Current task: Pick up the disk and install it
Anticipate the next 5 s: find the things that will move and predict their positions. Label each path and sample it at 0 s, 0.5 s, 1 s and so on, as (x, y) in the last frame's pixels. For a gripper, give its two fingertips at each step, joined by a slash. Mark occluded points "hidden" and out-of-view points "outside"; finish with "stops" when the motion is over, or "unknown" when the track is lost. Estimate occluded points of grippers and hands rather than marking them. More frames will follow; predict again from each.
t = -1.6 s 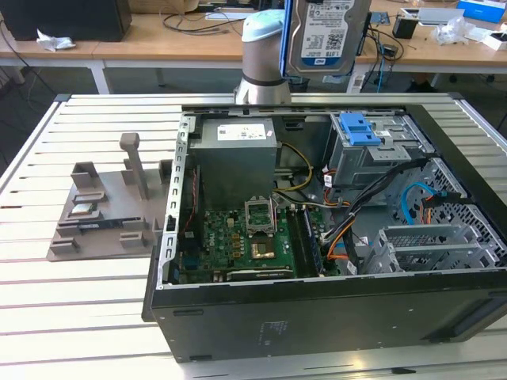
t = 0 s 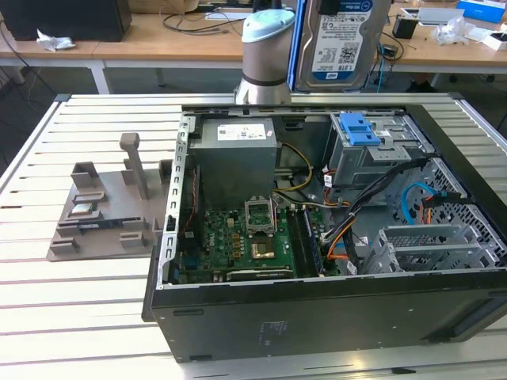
hard disk in blue caddy: (340, 28) (343, 30) (347, 33) (350, 36) (353, 38) (356, 40) (359, 42) (361, 44) (363, 46) (365, 48) (367, 50)
gripper: (319, 7)/(325, 16) (323, 10)/(329, 19) (325, 12)/(331, 21) (328, 14)/(335, 23) (331, 16)/(338, 26) (333, 18)/(340, 27) (335, 21)/(343, 30) (337, 22)/(345, 32) (339, 25)/(347, 35) (341, 26)/(349, 37) (343, 28)/(351, 38)

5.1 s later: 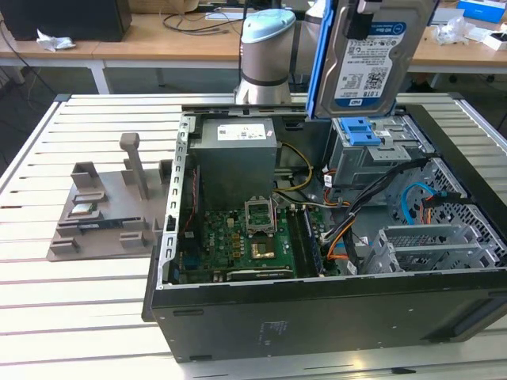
hard disk in blue caddy: (368, 51) (370, 53) (372, 55) (374, 57) (379, 61) (387, 71) (394, 80) (398, 84) (402, 89) (406, 94) (409, 98)
gripper: (343, 28)/(351, 39) (345, 30)/(353, 40) (347, 32)/(355, 43) (348, 34)/(357, 45) (350, 36)/(359, 47) (357, 45)/(366, 57) (364, 55)/(375, 69) (368, 61)/(379, 75) (371, 65)/(383, 80) (374, 70)/(386, 85) (378, 74)/(390, 90)

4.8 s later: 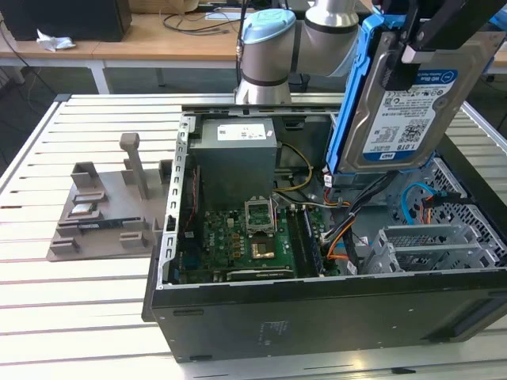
hard disk in blue caddy: (408, 97) (411, 101) (414, 105) (417, 109) (421, 115) (425, 120) (427, 123) (429, 124) (438, 125) (447, 126) (455, 129)
gripper: (376, 72)/(388, 88) (379, 76)/(391, 92) (381, 79)/(394, 96) (384, 84)/(398, 101) (388, 88)/(401, 106) (392, 94)/(406, 113) (395, 99)/(410, 118) (396, 99)/(410, 118) (405, 99)/(417, 119) (416, 100)/(429, 120) (424, 103)/(438, 123)

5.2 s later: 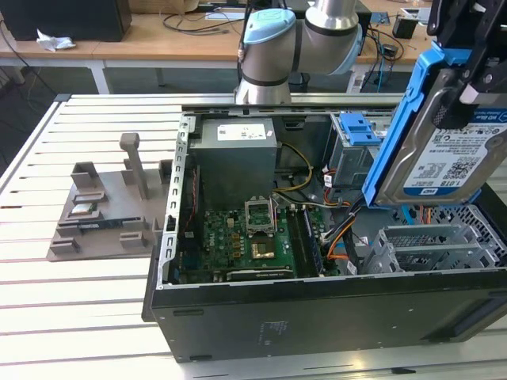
hard disk in blue caddy: (458, 131) (460, 135) (463, 139) (467, 142) (473, 144) (477, 146) (478, 149) (478, 153) (477, 158) (475, 162) (474, 167)
gripper: (425, 105)/(439, 125) (427, 110)/(440, 130) (429, 115)/(443, 135) (437, 118)/(451, 138) (445, 120)/(460, 139) (449, 121)/(463, 141) (449, 126)/(464, 145) (449, 129)/(464, 149) (448, 134)/(462, 154) (448, 139)/(462, 158) (450, 144)/(464, 164)

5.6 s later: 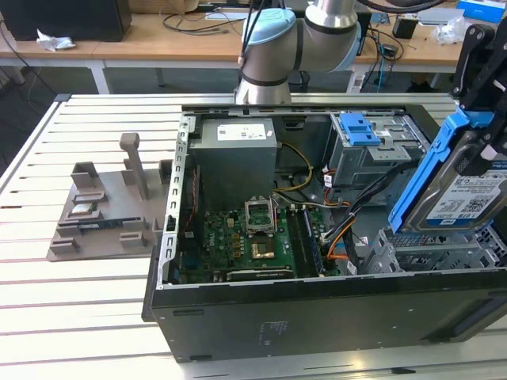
hard disk in blue caddy: (472, 173) (472, 174) (471, 176) (470, 178) (468, 182) (466, 185) (463, 189) (458, 196) (453, 203) (446, 212) (434, 230)
gripper: (448, 152)/(461, 172) (448, 154)/(461, 173) (448, 154)/(461, 174) (448, 154)/(461, 174) (446, 157)/(459, 177) (446, 161)/(459, 180) (440, 167)/(453, 186) (435, 176)/(447, 194) (429, 184)/(440, 203) stops

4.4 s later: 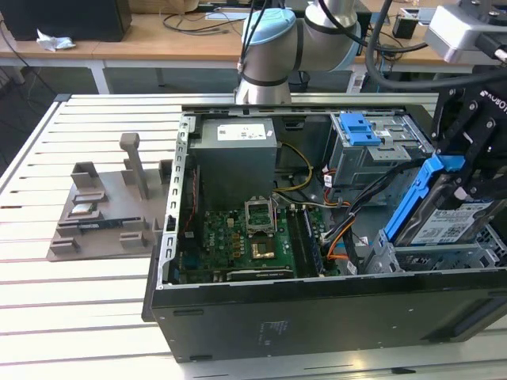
hard disk in blue caddy: (448, 208) (436, 226) (425, 244) (415, 258) stops
gripper: (428, 187)/(439, 205) (427, 187)/(438, 206) (426, 185)/(440, 208) (425, 182)/(442, 210) (426, 185)/(439, 208) (431, 194)/(434, 200) (432, 197)/(432, 197) (435, 196)/(435, 197) (450, 192)/(450, 192) (464, 191)/(465, 192) (474, 192)/(474, 193)

